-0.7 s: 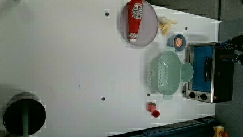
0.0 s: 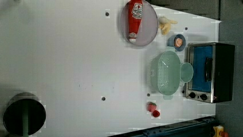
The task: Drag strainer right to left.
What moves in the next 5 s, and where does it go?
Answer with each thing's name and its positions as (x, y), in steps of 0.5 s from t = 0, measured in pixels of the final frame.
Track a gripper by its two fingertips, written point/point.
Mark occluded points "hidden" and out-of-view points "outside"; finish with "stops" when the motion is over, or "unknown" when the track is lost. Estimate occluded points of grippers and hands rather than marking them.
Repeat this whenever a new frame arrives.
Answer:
green strainer: (165, 73) (165, 73) (165, 73) (165, 73) (160, 73) (150, 75) (141, 77) (131, 77) (121, 78) (112, 78) (102, 79)
robot gripper: outside outside (163, 71)/(169, 86) (160, 65)/(162, 81) (152, 64)/(153, 82) (142, 65)/(142, 83) (132, 67)/(131, 85) (121, 67)/(120, 86) (109, 66)/(109, 86) (98, 66)/(98, 86) (86, 69)/(88, 89)

